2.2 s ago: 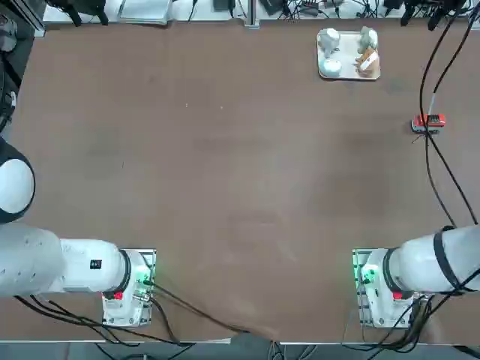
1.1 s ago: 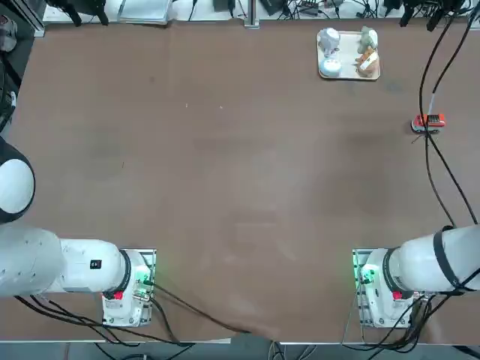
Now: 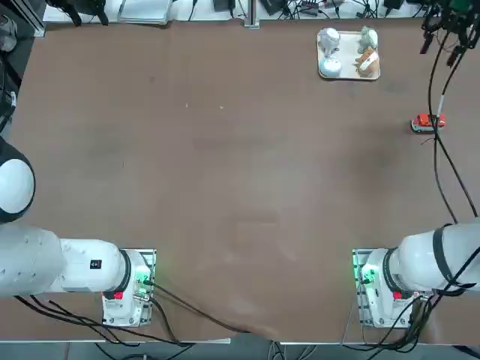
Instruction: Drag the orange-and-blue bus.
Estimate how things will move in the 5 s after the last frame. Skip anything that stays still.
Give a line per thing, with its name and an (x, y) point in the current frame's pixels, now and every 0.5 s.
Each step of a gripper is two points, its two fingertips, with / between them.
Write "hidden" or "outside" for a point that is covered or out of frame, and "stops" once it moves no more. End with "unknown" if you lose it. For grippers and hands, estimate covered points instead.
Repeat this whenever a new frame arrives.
orange-and-blue toy bus: (428, 124) (428, 124) (428, 124) (428, 124) (428, 124) (428, 124) (428, 124) (425, 123) (422, 123) (415, 122) (397, 120)
right gripper: (422, 53)/(449, 65) (446, 62)/(464, 82) (437, 84)/(449, 104) (434, 93)/(445, 113) (431, 102)/(441, 122) (428, 110)/(437, 130) (428, 115)/(434, 129) (426, 114)/(431, 128) (423, 114)/(428, 128) (416, 114)/(422, 127) (399, 112)/(404, 125)

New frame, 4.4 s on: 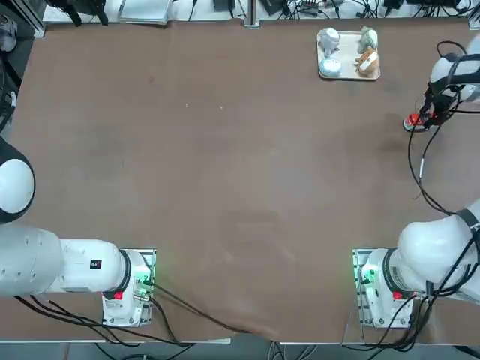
orange-and-blue toy bus: (420, 122) (402, 120) (384, 118) (366, 116) (350, 116) (331, 116) (320, 116) (312, 116) (307, 117) (307, 119) (307, 121)
right gripper: (421, 114)/(426, 128) (404, 113)/(408, 126) (386, 111)/(391, 124) (369, 110)/(373, 122) (353, 110)/(357, 122) (335, 110)/(338, 122) (323, 110)/(326, 123) (314, 110)/(317, 123) (308, 110)/(311, 123) (307, 112)/(310, 128) (308, 112)/(311, 131)

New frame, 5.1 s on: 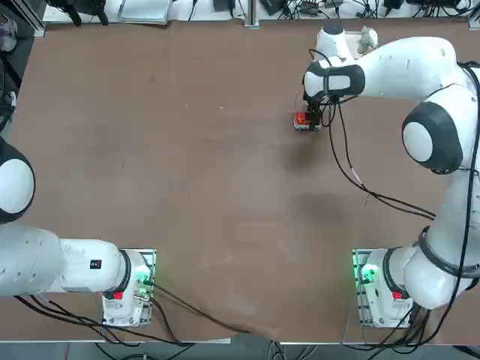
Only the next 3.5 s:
right gripper: (308, 112)/(312, 130) (312, 101)/(318, 119) (318, 88)/(328, 104) (338, 64)/(357, 76) (374, 40)/(401, 47) (401, 28)/(431, 31) (406, 30)/(434, 28) (407, 35)/(434, 30)

